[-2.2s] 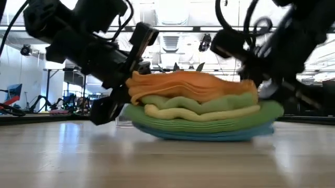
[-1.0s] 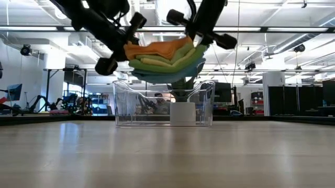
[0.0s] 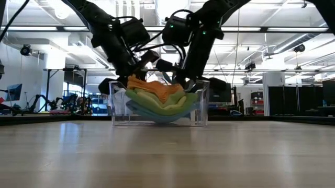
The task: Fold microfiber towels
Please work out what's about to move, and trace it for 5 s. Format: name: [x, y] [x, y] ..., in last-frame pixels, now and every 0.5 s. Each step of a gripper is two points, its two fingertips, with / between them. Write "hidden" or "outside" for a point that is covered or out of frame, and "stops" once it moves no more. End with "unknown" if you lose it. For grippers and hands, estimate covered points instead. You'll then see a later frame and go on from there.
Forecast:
stack of folded microfiber towels: [161, 101] [158, 104] [156, 104] [155, 106] [154, 108] [156, 108] [161, 108] [165, 108] stops
clear plastic bin: [159, 105] [158, 105] [157, 105] [157, 105] [157, 105] [159, 105] [164, 105] [167, 105] stops
robot's left gripper: [145, 99]/[147, 98] [141, 101]/[142, 100] [137, 95]/[144, 90] [118, 70]/[127, 60] [103, 43]/[106, 31] [105, 49]/[105, 35] [105, 47]/[103, 33] [105, 48]/[104, 37] [104, 50]/[105, 41] [104, 41]/[105, 31] [89, 32]/[89, 24]
robot's right gripper: [179, 109]/[180, 110] [176, 103]/[188, 105] [185, 86]/[199, 87] [172, 67]/[179, 68] [139, 70]/[143, 71] [130, 102]/[130, 102] [155, 77]/[155, 77] [187, 98]/[187, 98] [187, 88]/[186, 88] [196, 103]/[196, 103] [171, 37]/[171, 38]

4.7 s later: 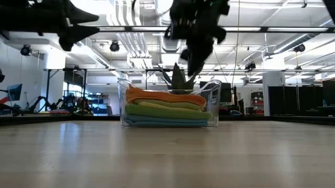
stack of folded microfiber towels: [166, 108] [166, 108] [166, 108] [143, 109] [112, 109] [106, 109] stops
clear plastic bin: [169, 105] [169, 105] [169, 105] [146, 105] [114, 106] [108, 106] stops
robot's left gripper: [101, 30]/[101, 20] [85, 24]/[82, 14] [85, 12]/[81, 4] [85, 14]/[82, 5] [91, 23]/[89, 15] [92, 21]/[89, 13] [85, 20]/[78, 11] [85, 21]/[82, 18] [83, 33]/[83, 32] [87, 53]/[87, 53] [89, 61]/[89, 61]
robot's right gripper: [190, 80]/[190, 80] [178, 26]/[178, 27] [246, 80]/[246, 80] [198, 98]/[198, 98] [159, 102]/[159, 101] [157, 82]/[158, 82] [198, 52]/[198, 52] [250, 36]/[250, 37] [267, 44]/[267, 45] [271, 32]/[270, 33] [274, 30]/[273, 31]

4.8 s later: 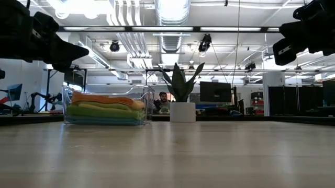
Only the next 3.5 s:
robot's right gripper: [280, 29]/[280, 29] [266, 53]/[265, 54] [265, 60]/[265, 61] stops

